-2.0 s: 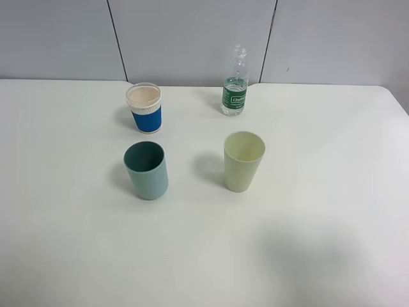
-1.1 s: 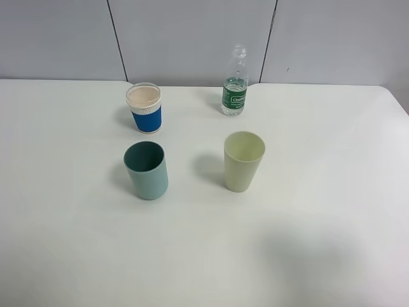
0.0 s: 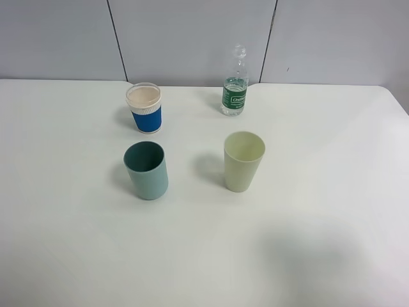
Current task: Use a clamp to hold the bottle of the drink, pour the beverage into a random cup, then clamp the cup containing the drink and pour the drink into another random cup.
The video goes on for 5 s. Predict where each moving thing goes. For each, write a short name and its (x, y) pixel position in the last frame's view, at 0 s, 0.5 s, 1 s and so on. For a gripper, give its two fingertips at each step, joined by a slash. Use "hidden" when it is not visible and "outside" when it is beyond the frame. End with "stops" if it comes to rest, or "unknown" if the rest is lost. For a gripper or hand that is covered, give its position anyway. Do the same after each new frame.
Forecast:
black robot gripper: outside outside outside outside outside outside outside (368, 110)/(395, 99) (339, 113)/(369, 104) (310, 114)/(341, 106) (272, 106)/(303, 99)

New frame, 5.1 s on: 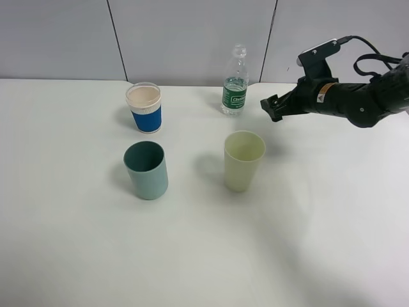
clear plastic bottle with green label: (235, 84) (235, 84) (235, 83) (236, 82) (236, 81) (236, 80) (234, 78) (237, 71) (222, 31) (196, 25) (180, 34)
black robot gripper: (262, 104)/(293, 96) (247, 100)/(277, 90) (236, 98)/(264, 87) (229, 98)/(258, 86) (223, 98)/(251, 86) (217, 96)/(248, 84) (220, 93)/(242, 85) (223, 86)/(245, 79) (206, 50)/(231, 41) (182, 47)/(207, 37) (174, 58)/(195, 44)

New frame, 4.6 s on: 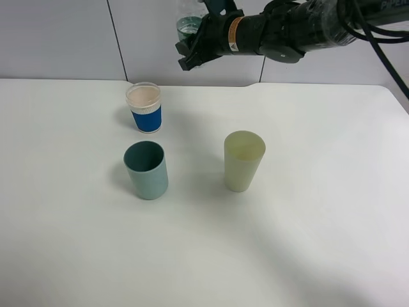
clear plastic bottle with green label: (191, 24) (178, 36) (178, 51) (182, 48) (184, 54) (186, 58) (182, 56) (182, 56) (184, 61) stops
black robot gripper: (178, 47)/(202, 37) (172, 61)/(193, 46) (180, 75)/(196, 55) (183, 68)/(199, 46) (186, 72)/(200, 49) (188, 76)/(199, 51) (184, 76)/(194, 49) (186, 75)/(194, 47) (187, 77)/(193, 49) (186, 81)/(190, 52) (188, 77)/(190, 49)

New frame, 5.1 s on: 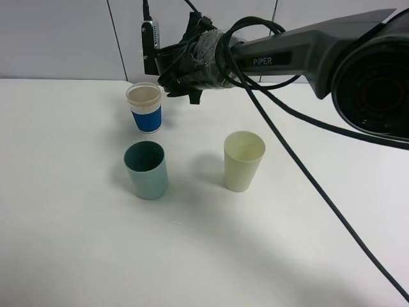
clear plastic bottle with green label: (183, 61) (184, 57) (184, 56) (184, 55) (185, 51) (185, 49) (186, 46) (187, 45) stops
black robot gripper: (190, 75)/(190, 47) (194, 69)/(189, 42) (195, 68)/(189, 41) (196, 67)/(188, 39) (198, 62)/(187, 36) (199, 60)/(187, 34) (200, 56)/(187, 31) (201, 54)/(186, 30) (201, 52)/(185, 29) (201, 50)/(183, 28) (200, 49)/(181, 28)

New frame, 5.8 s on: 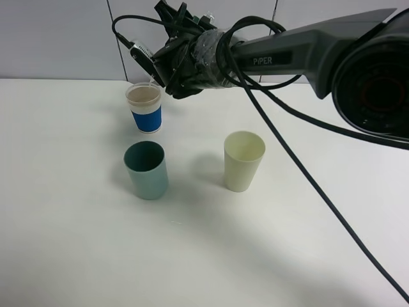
clear plastic bottle with green label: (183, 42) (181, 43) (178, 44) (191, 32) (203, 20) (217, 10) (239, 12) (272, 34) (282, 50) (275, 56) (269, 67)
black robot gripper: (198, 47)/(177, 29) (196, 47)/(174, 30) (194, 47)/(171, 31) (198, 48)/(192, 30) (201, 50)/(214, 28) (202, 38)/(229, 21) (218, 33)/(249, 24) (255, 59)/(283, 51) (266, 74)/(293, 65) (258, 77)/(285, 68) (251, 86)/(278, 78)

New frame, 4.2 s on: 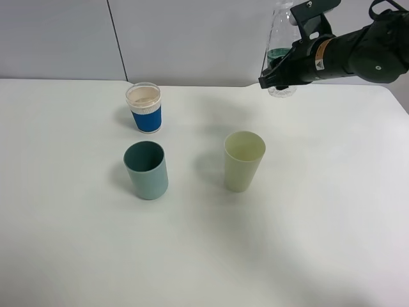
clear plastic bottle with green label: (282, 53) (271, 58) (267, 73) (262, 87) (263, 92) stops
black robot gripper: (265, 74)/(293, 66) (254, 79)/(281, 70) (250, 91)/(276, 83) (246, 104)/(271, 97) (241, 107)/(274, 99) (238, 104)/(276, 97) (246, 78)/(284, 71) (266, 37)/(304, 31) outside outside outside

